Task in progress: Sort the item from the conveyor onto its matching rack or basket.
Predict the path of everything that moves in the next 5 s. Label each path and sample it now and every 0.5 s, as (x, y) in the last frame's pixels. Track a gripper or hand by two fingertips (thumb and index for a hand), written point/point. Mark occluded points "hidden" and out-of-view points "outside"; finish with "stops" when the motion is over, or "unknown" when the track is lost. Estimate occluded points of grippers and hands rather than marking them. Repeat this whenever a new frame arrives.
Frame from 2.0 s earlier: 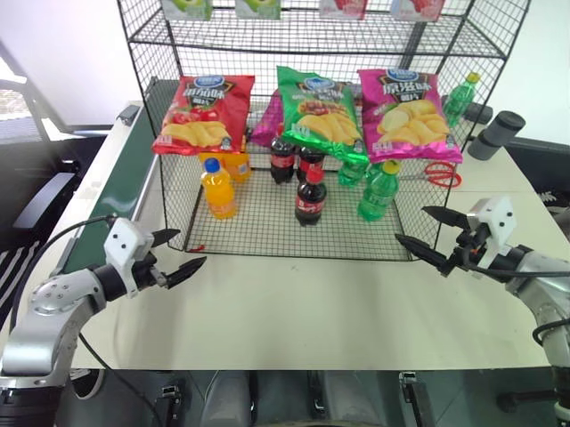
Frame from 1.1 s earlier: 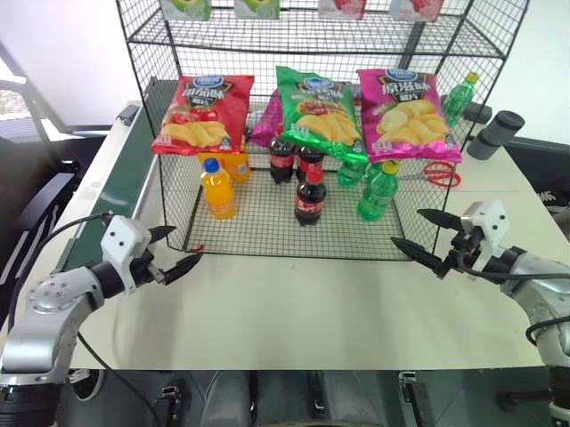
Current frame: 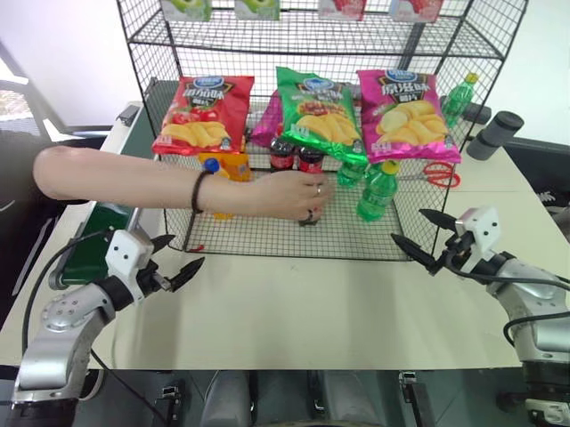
cola bottle with red cap: (310, 197) (307, 197) (101, 135) (132, 102) (153, 82) (146, 86) (139, 96) (132, 106) (124, 119) (117, 133) (108, 149)
left gripper: (175, 235)/(205, 257) (175, 238)/(205, 259) (171, 234)/(202, 254) (130, 231)/(168, 243) (84, 228)/(129, 232) (53, 225)/(105, 221) (63, 223)/(115, 216) (74, 223)/(123, 218) (78, 222)/(128, 216) (73, 220)/(123, 213) (75, 221)/(123, 215)
right gripper: (419, 210)/(390, 234) (413, 212)/(386, 235) (408, 204)/(377, 224) (392, 198)/(362, 219) (379, 192)/(351, 214) (373, 194)/(345, 216) (365, 198)/(336, 219) (349, 203)/(322, 227) (342, 200)/(315, 224) (325, 205)/(299, 230) (321, 205)/(296, 232)
human hand: (313, 175)/(329, 180) (305, 173)/(317, 179) (43, 64)/(71, 59) (96, 55)/(117, 48) (107, 47)/(126, 39) (20, 48)/(42, 38) outside outside outside outside outside

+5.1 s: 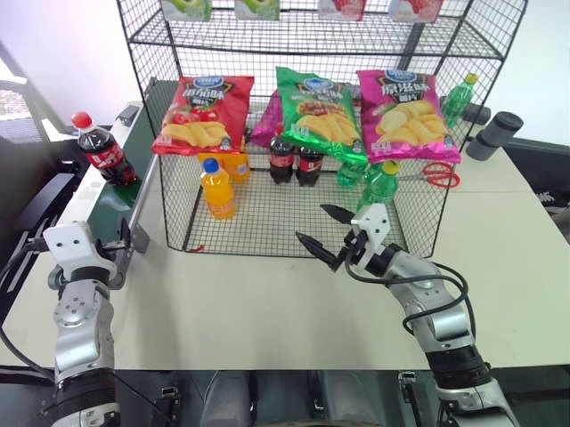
cola bottle with red cap: (106, 152) (96, 173) (86, 195) (78, 211) (55, 183) (134, 191) (261, 230) (277, 234) (279, 231) (292, 210) (303, 194)
left gripper: (75, 222)/(123, 215) (72, 220)/(121, 214) (69, 218)/(118, 213) (65, 217)/(110, 212) (46, 189)/(90, 181) (128, 196)/(165, 201) (255, 230)/(279, 258) (271, 231)/(291, 266) (273, 227)/(297, 265) (252, 226)/(273, 260) (211, 213)/(240, 240)
right gripper: (320, 206)/(295, 232) (318, 206)/(294, 233) (317, 206)/(292, 234) (316, 207)/(292, 234) (317, 207)/(294, 235) (305, 208)/(286, 240) (287, 209)/(271, 246) (281, 216)/(264, 252) (285, 219)/(266, 246) (298, 198)/(277, 218) (314, 186)/(295, 203)

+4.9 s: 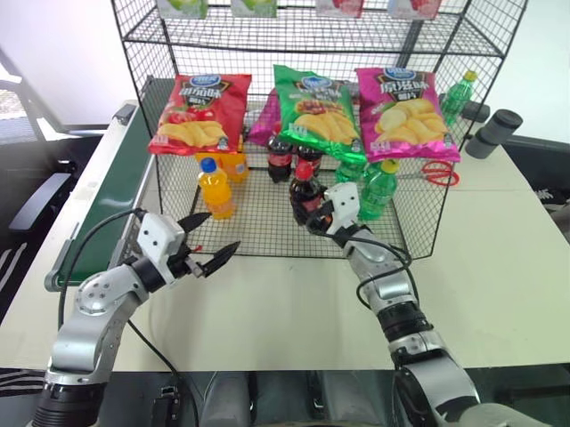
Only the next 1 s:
right gripper: (316, 187)/(297, 204) (305, 185)/(285, 201) (308, 178)/(280, 194)

